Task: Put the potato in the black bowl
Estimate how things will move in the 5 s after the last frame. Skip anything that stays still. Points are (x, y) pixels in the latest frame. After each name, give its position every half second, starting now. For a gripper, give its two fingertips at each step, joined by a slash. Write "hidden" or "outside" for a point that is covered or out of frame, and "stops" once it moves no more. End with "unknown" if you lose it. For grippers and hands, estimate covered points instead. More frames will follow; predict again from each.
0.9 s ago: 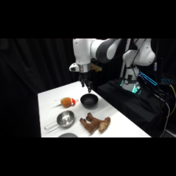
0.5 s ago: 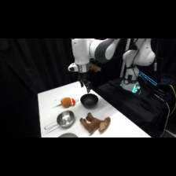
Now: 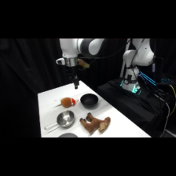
plush potato with red hat: (68, 102) (68, 102) (68, 102) (68, 102) (67, 103) (67, 103) (67, 98) (72, 92) (81, 94) (88, 97) (89, 99)
black robot gripper: (70, 83)/(76, 89) (63, 87)/(68, 94) (63, 91)/(67, 98) (65, 96)/(68, 103) (65, 99)/(67, 104) (65, 100)/(67, 103) (65, 95)/(67, 98) (70, 90)/(72, 93) (79, 91)/(81, 94) (87, 94)/(89, 96) (87, 96)/(92, 100)

